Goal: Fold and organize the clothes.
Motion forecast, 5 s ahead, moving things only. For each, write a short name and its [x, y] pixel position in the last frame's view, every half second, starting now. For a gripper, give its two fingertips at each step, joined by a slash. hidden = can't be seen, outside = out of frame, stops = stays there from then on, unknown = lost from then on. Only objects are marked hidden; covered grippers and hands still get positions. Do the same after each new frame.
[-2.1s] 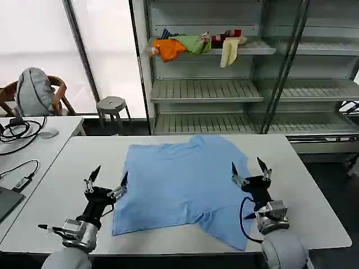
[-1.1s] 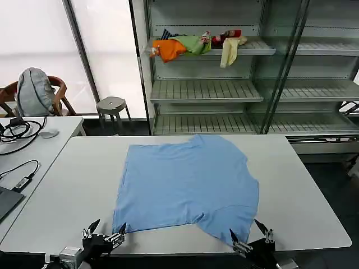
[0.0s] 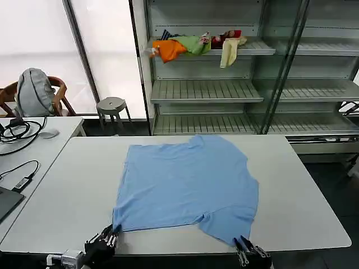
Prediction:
light blue T-shirt: [189, 189] [189, 188] [190, 186] [190, 178] [190, 171] stops
robot's left gripper: [118, 228]/[118, 228] [121, 220]/[121, 220] [123, 204]/[123, 204] [125, 188]/[126, 188] [126, 178]/[126, 178] [126, 175]/[126, 175] [119, 175]/[135, 173] [110, 171]/[126, 170] [113, 186]/[130, 187] [122, 194]/[122, 194] [122, 195]/[122, 195]
robot's right gripper: [236, 238]/[236, 238] [236, 227]/[236, 227] [235, 202]/[235, 202] [234, 175]/[234, 175] [232, 163]/[232, 163] [230, 157]/[230, 157] [218, 159]/[235, 155] [227, 154]/[244, 151] [233, 182]/[252, 177] [244, 196]/[244, 196] [245, 195]/[245, 195]

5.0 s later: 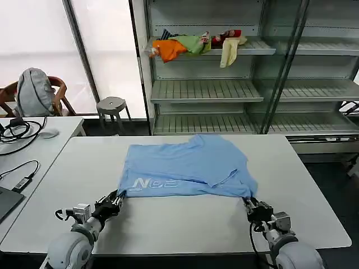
light blue T-shirt: [189, 169] [188, 170] [188, 178] [187, 189] [186, 197] [184, 201] [181, 200] stops
robot's left gripper: [122, 195]/[122, 195] [121, 198]/[121, 198] [120, 208]/[120, 208] [112, 220]/[112, 220] [106, 231]/[107, 231] [91, 229]/[113, 234] [79, 201]/[101, 205] [88, 182]/[108, 186] [94, 177]/[113, 180] [97, 173]/[116, 176] [94, 167]/[112, 170]
robot's right gripper: [245, 195]/[245, 195] [247, 199]/[247, 199] [251, 212]/[251, 212] [257, 226]/[257, 226] [257, 238]/[257, 238] [246, 241]/[267, 232] [250, 203]/[272, 195] [238, 166]/[259, 161] [228, 156]/[248, 151] [225, 153]/[244, 149] [208, 144]/[225, 140]

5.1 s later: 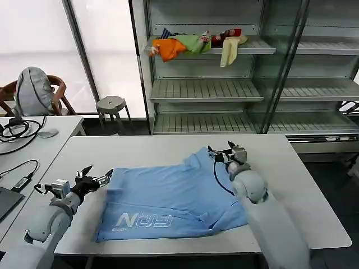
light blue T-shirt: [178, 200] [178, 200] [178, 200] [178, 200] [178, 200] [178, 201] [178, 205] [178, 209] stops
robot's left gripper: [94, 167]/[112, 169] [104, 168]/[120, 170] [116, 170]/[116, 170] [118, 171]/[118, 171] [117, 168]/[117, 168] [116, 172]/[116, 172] [115, 183]/[116, 183] [114, 191]/[115, 191] [113, 195]/[114, 195] [113, 198]/[114, 199] [113, 203]/[113, 203]
robot's right gripper: [206, 143]/[223, 139] [199, 146]/[214, 143] [205, 147]/[205, 147] [204, 148]/[204, 148] [206, 145]/[206, 145] [213, 148]/[213, 148] [220, 164]/[220, 164] [226, 169]/[226, 169] [228, 172]/[228, 172] [229, 177]/[229, 177] [231, 179]/[231, 179]

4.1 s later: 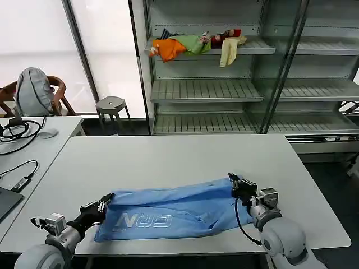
light blue T-shirt: [177, 211] [177, 211] [177, 212] [177, 212] [177, 212] [177, 212] [176, 212] [165, 210] [117, 206] [122, 204] [137, 203]
robot's left gripper: [113, 195]/[113, 195] [114, 200]/[115, 200] [113, 203]/[113, 203] [102, 202]/[121, 206] [99, 202]/[120, 201] [101, 212]/[122, 210] [116, 216]/[116, 216] [105, 213]/[105, 213] [46, 189]/[46, 189] [86, 177]/[87, 177] [134, 181]/[134, 181]
robot's right gripper: [229, 172]/[229, 172] [229, 178]/[229, 178] [231, 179]/[231, 179] [223, 182]/[242, 176] [230, 177]/[251, 171] [232, 177]/[253, 171] [231, 179]/[252, 173] [232, 179]/[253, 172] [232, 178]/[253, 172] [234, 178]/[256, 172] [235, 178]/[257, 172]

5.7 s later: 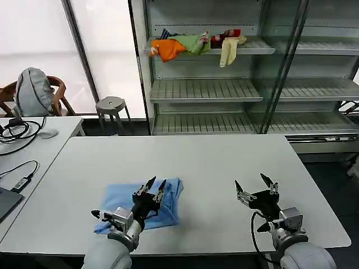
light blue T-shirt: [140, 206] [140, 206] [140, 206] [140, 206] [120, 203] [95, 200] [70, 196] [70, 193] [104, 193] [137, 193] [165, 198]
robot's left gripper: [150, 178]/[171, 184] [135, 171]/[157, 175] [96, 193]/[117, 192] [106, 203]/[106, 203] [113, 205]/[113, 205] [112, 202]/[112, 202] [44, 179]/[45, 179] [78, 175]/[79, 175] [143, 188]/[144, 188] [162, 179]/[162, 179] [171, 170]/[191, 172]
robot's right gripper: [234, 178]/[256, 172] [232, 176]/[254, 170] [231, 177]/[252, 170] [229, 177]/[251, 171] [230, 178]/[252, 172] [229, 177]/[250, 171] [227, 175]/[248, 168] [231, 177]/[252, 171] [235, 173]/[257, 167] [240, 162]/[262, 155] [239, 156]/[262, 150]

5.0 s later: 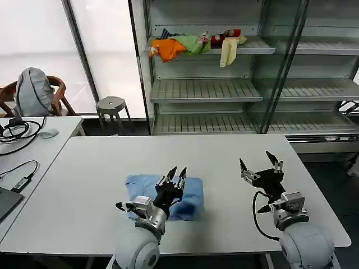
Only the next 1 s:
robot's left gripper: [171, 170]/[191, 172] [131, 153]/[152, 155] [84, 156]/[108, 160]
robot's right gripper: [239, 156]/[262, 150] [234, 155]/[255, 148] [232, 152]/[253, 145]

